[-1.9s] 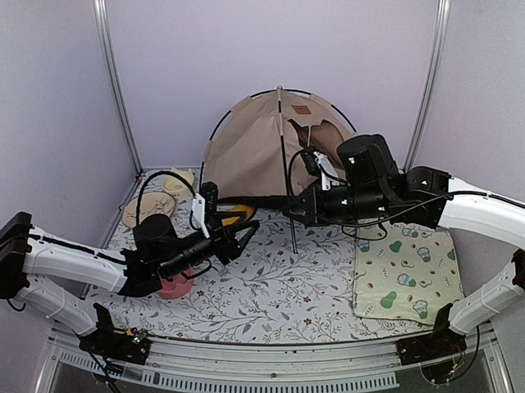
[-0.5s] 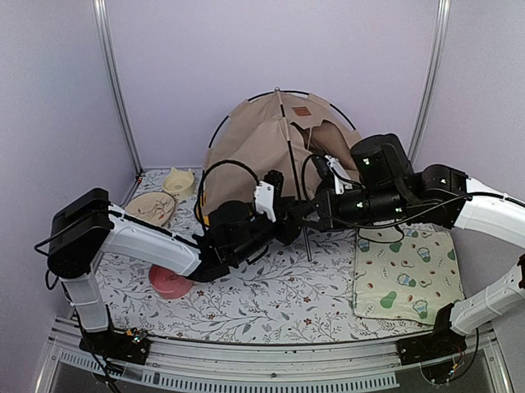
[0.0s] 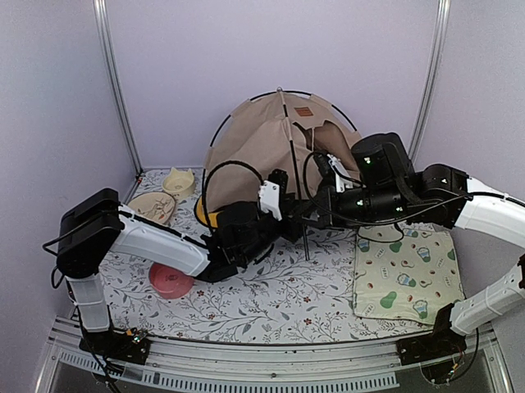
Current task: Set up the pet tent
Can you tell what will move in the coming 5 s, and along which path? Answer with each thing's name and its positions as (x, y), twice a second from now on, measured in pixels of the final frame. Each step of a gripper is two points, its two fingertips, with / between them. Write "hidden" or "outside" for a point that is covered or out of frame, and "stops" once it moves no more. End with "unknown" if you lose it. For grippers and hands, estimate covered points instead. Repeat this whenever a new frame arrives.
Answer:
beige pet tent: (283, 164) (287, 159) (285, 154) (284, 149) (282, 147) (281, 149) (279, 151) (280, 154) stops
robot's left gripper: (295, 196)/(313, 203) (300, 195)/(300, 195) (295, 191)/(311, 200) (295, 180)/(313, 189) (298, 176)/(313, 182) (303, 177)/(308, 179) (288, 197)/(288, 197) (282, 231)/(282, 231) (279, 237)/(279, 237) (276, 238)/(276, 239) (273, 239)/(273, 239)
robot's right gripper: (295, 219)/(296, 219) (300, 208)/(301, 209) (296, 192)/(297, 192) (287, 184)/(288, 185) (286, 178)/(286, 180) (282, 180)/(283, 181) (289, 191)/(289, 192) (288, 190)/(288, 191) (288, 189)/(289, 189) (284, 187)/(285, 187) (281, 187)/(281, 188)

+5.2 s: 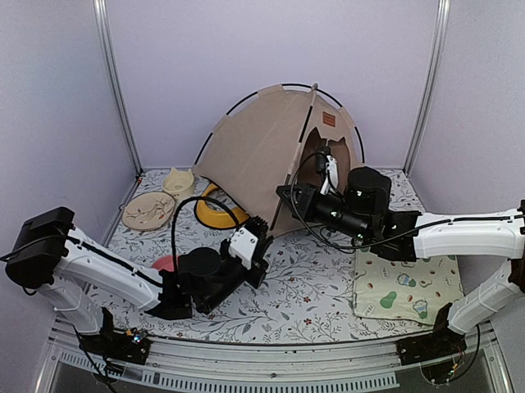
beige pet tent: (281, 158) (281, 159) (281, 159) (281, 160) (281, 160) (281, 160) (281, 160) (281, 160) (280, 161) (279, 163) (278, 183)
robot's left gripper: (272, 240)/(272, 240) (272, 241)/(272, 241) (272, 241)/(272, 241) (273, 243)/(273, 243) (274, 246)/(275, 246) (275, 246)/(275, 246) (274, 244)/(274, 244) (276, 243)/(276, 243) (275, 239)/(277, 241) (261, 210)/(269, 215) (242, 198)/(256, 203)
robot's right gripper: (280, 189)/(281, 189) (281, 191)/(282, 191) (280, 191)/(281, 192) (280, 193)/(281, 193) (281, 195)/(282, 195) (281, 195)/(282, 196) (283, 196)/(283, 197) (283, 197)/(284, 197) (283, 197)/(284, 197) (275, 204)/(278, 204) (268, 196)/(294, 196)

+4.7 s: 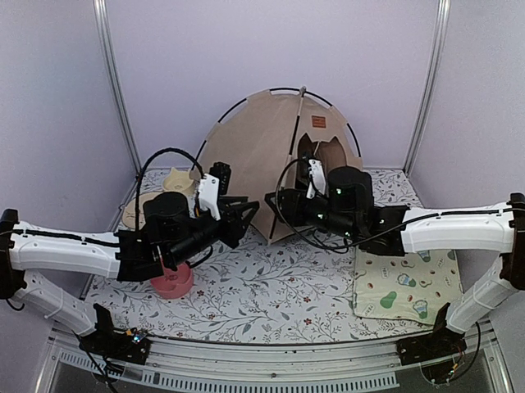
beige pet tent: (279, 163) (277, 188) (278, 188) (285, 185) (341, 161) (360, 159) (336, 168) (327, 174) (329, 176) stops
green patterned cushion mat: (407, 274) (407, 274) (407, 274) (407, 275) (409, 277) (409, 278) (409, 278) (410, 279) (411, 282) (412, 286) (403, 283)
robot's left gripper: (248, 200)/(258, 205) (244, 196)/(261, 202) (264, 203)/(280, 208) (278, 200)/(279, 200) (290, 165)/(291, 166) (304, 165)/(304, 165) (283, 168)/(284, 168) (291, 171)/(292, 172) (294, 175)/(295, 175) (285, 172)/(286, 172) (285, 174)/(285, 175)
robot's right gripper: (266, 198)/(280, 198) (282, 185)/(309, 186) (324, 166)/(350, 171) (327, 166)/(354, 166) (341, 141)/(368, 142) (345, 148)/(372, 150) (331, 164)/(359, 167) (337, 210)/(367, 214) (348, 239)/(380, 245) (349, 262)/(380, 266) (352, 263)/(365, 265)

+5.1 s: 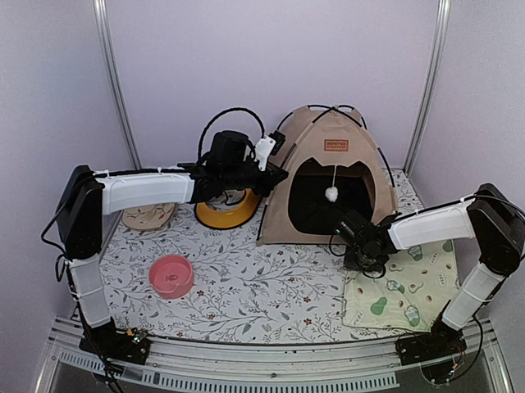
green patterned cushion mat: (400, 282) (387, 285) (351, 277) (311, 244) (304, 230) (296, 251) (293, 281) (298, 306) (298, 306) (297, 305) (300, 290)
robot's left gripper: (285, 174)/(285, 175) (284, 174)/(285, 175) (287, 176)/(288, 176) (281, 176)/(289, 182) (229, 157)/(251, 162) (206, 216)/(223, 216) (211, 257)/(227, 254) (206, 274)/(221, 272) (215, 304)/(231, 304) (231, 302)/(240, 303) (255, 267)/(256, 267)
robot's right gripper: (356, 263)/(360, 264) (343, 269)/(344, 269) (310, 263)/(311, 263) (301, 196)/(302, 197) (278, 198)/(278, 199) (255, 212)/(257, 213) (242, 211)/(260, 214) (315, 249)/(337, 254) (333, 270)/(356, 278) (332, 280)/(348, 285) (339, 269)/(340, 269)

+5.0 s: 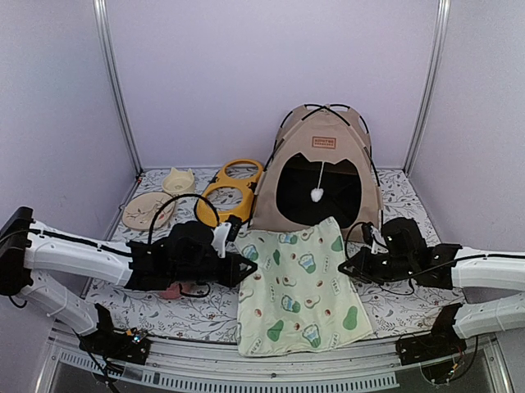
green patterned cushion mat: (299, 291) (305, 269) (310, 247) (313, 241) (304, 237) (302, 234) (303, 235) (303, 235) (304, 234) (307, 229) (312, 217)
robot's left gripper: (255, 267)/(256, 267) (279, 245)/(280, 245) (290, 212)/(290, 212) (290, 210)/(294, 211) (277, 195)/(294, 199) (254, 197)/(274, 203) (235, 232)/(253, 237) (244, 249)/(257, 252) (242, 254)/(255, 258) (250, 259)/(250, 259) (270, 238)/(270, 238)
robot's right gripper: (339, 269)/(340, 269) (337, 251)/(338, 251) (334, 231)/(334, 231) (336, 224)/(337, 224) (339, 224)/(342, 226) (337, 222)/(359, 228) (344, 250)/(369, 256) (342, 281)/(364, 288) (345, 283)/(357, 288) (350, 280)/(350, 280) (343, 245)/(344, 246)

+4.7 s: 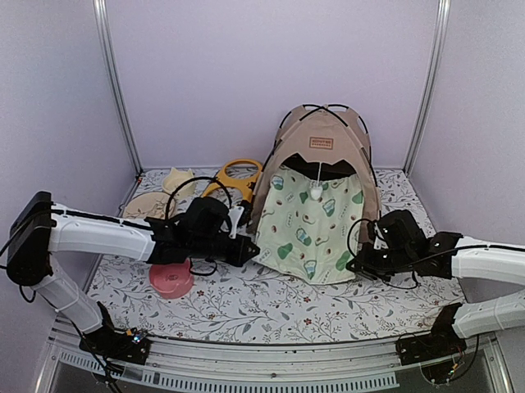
green patterned cushion mat: (309, 225) (314, 210) (318, 195) (319, 191) (319, 187) (318, 188) (317, 189) stops
robot's left gripper: (258, 252)/(259, 252) (282, 229)/(283, 229) (290, 209)/(291, 209) (290, 198)/(292, 198) (290, 193)/(292, 193) (293, 188)/(294, 188) (293, 193)/(295, 193) (292, 191)/(294, 190) (288, 192)/(289, 192) (288, 194)/(289, 194) (288, 198)/(292, 197)
robot's right gripper: (348, 266)/(348, 267) (341, 236)/(342, 236) (338, 217)/(339, 218) (338, 204)/(339, 205) (336, 197)/(338, 197) (335, 200)/(337, 200) (335, 207)/(336, 207) (339, 204)/(340, 205) (337, 196)/(338, 196) (334, 196)/(334, 196) (333, 205)/(333, 205)

